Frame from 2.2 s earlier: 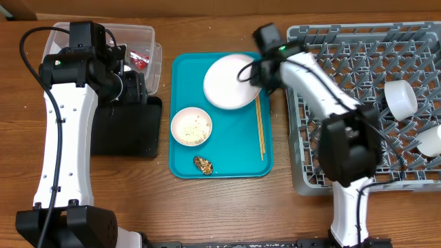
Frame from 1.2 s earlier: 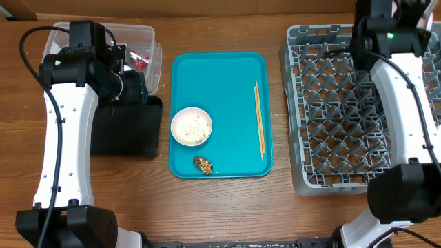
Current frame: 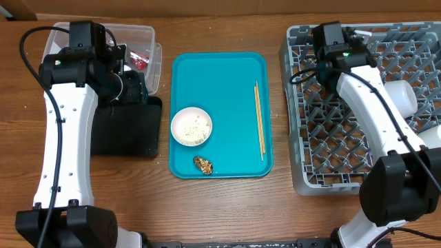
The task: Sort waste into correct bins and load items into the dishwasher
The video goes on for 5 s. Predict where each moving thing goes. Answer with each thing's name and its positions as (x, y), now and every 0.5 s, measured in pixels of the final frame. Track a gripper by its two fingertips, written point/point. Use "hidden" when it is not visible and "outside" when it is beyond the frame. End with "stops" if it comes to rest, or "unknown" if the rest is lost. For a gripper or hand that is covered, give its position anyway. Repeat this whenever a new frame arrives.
wooden chopstick: (258, 123) (258, 123) (258, 123) (258, 123) (258, 123) (258, 123) (256, 124) (253, 125) (274, 110) (306, 99) hidden
robot's right gripper: (346, 74)/(366, 79) (320, 72)/(353, 82) (268, 96)/(287, 97) (240, 130)/(257, 128) (243, 133)/(260, 131) (244, 133)/(261, 131) (254, 137)/(259, 137) (254, 141)/(254, 141) (265, 122)/(265, 122) (313, 118)/(313, 118) (307, 129)/(315, 128)

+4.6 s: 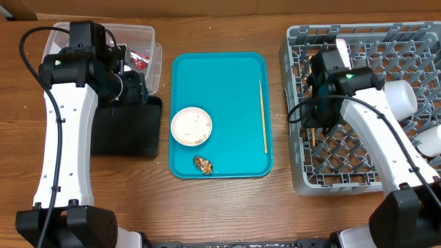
robot's right gripper: (313, 122)/(313, 122) (306, 129)/(316, 128) (272, 92)/(299, 92) (241, 114)/(268, 112) (244, 123)/(270, 122) (248, 128)/(264, 128) (257, 132)/(260, 131) (258, 132)/(258, 132) (250, 130)/(262, 131) (258, 134)/(263, 135) (263, 138)/(263, 138)

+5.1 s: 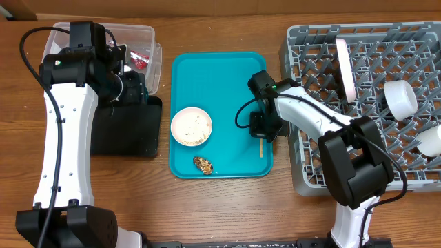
small pinkish-white bowl: (191, 127) (191, 127) (191, 127) (191, 127) (191, 127) (191, 127) (192, 125) (193, 122) (195, 118) (164, 114) (138, 112)
white rice leftovers: (193, 130) (193, 130) (193, 130) (193, 130) (193, 130) (193, 130) (194, 128) (195, 126) (196, 123) (162, 119) (132, 118)
robot's left gripper: (123, 99)/(148, 96) (123, 99)/(148, 96) (123, 99)/(148, 96) (122, 100)/(153, 95) (134, 98)/(169, 94) (188, 105)/(221, 113) (204, 126)/(233, 134) (215, 128)/(219, 129) (212, 126)/(213, 126) (186, 115)/(186, 115) (151, 107)/(151, 107)
robot's right gripper: (263, 138)/(264, 138) (270, 136)/(270, 136) (311, 116)/(311, 116) (307, 130)/(315, 130) (311, 108)/(343, 111) (339, 100)/(373, 112) stops

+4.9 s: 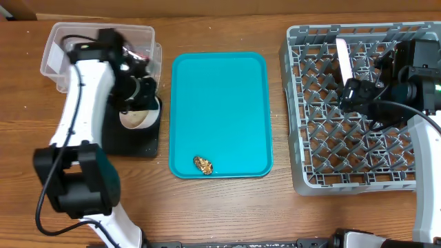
small pinkish-white bowl: (140, 111) (130, 118) (123, 111) (116, 105) (115, 104) (115, 104) (126, 106) (179, 103) (212, 109) (214, 115) (214, 115)
white rice leftovers: (135, 115) (120, 128) (117, 130) (114, 131) stops
robot's left gripper: (157, 108)/(157, 108) (138, 112)/(138, 112) (123, 109)/(123, 109) (120, 104)/(120, 104) (118, 99)/(118, 99) (118, 100)/(118, 100) (119, 101)/(119, 101) (188, 98)/(188, 98) (232, 128)/(232, 128) (214, 109)/(229, 117) (157, 92)/(176, 91)
robot's right gripper: (339, 100)/(372, 112) (339, 100)/(372, 111) (339, 100)/(372, 112) (339, 100)/(372, 111) (339, 100)/(372, 112) (339, 101)/(372, 113) (339, 101)/(372, 113) (339, 101)/(372, 113) (338, 101)/(371, 113) (327, 94)/(358, 105) (263, 98)/(293, 99)

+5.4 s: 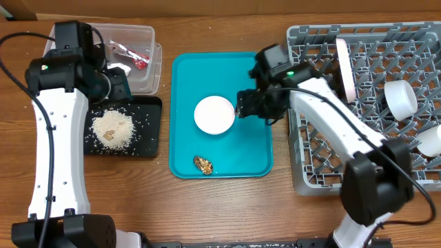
small pinkish-white bowl: (214, 115) (214, 115) (225, 124) (262, 76) (380, 17) hidden (426, 54) hidden hidden hidden (388, 61)
robot's left gripper: (109, 99)/(129, 92) (108, 98)/(128, 92) (108, 98)/(128, 92) (108, 98)/(128, 91) (107, 97)/(128, 90) (106, 94)/(129, 87) (106, 92)/(128, 85) (106, 92)/(128, 85) (104, 90)/(130, 81) (140, 88)/(166, 85) (182, 149)/(209, 154)
robot's right gripper: (236, 113)/(259, 115) (230, 122)/(242, 123) (244, 128)/(244, 128) (292, 75)/(292, 75) (430, 21)/(430, 21) outside outside (395, 69)/(413, 72) (409, 45)/(440, 56) (354, 82)/(390, 97) (345, 87)/(378, 104)

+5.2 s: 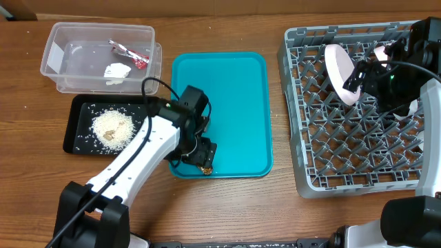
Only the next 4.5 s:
brown food scrap: (203, 165) (203, 165) (203, 165) (203, 167) (189, 145) (159, 131) (128, 117) (131, 122) stops
robot's left gripper: (182, 159)/(209, 164) (187, 163)/(209, 165) (191, 163)/(206, 164) (195, 164)/(202, 165) (184, 142)/(186, 142) (120, 114)/(121, 114) (123, 118)/(124, 117) (124, 126)/(131, 122) (110, 84)/(139, 75) (120, 128)/(156, 119)
robot's right gripper: (344, 88)/(378, 104) (344, 88)/(378, 105) (344, 88)/(378, 105) (344, 88)/(378, 105) (344, 88)/(378, 105) (344, 88)/(378, 105) (344, 88)/(378, 105) (344, 88)/(378, 105) (316, 73)/(349, 81) (300, 93)/(335, 98)

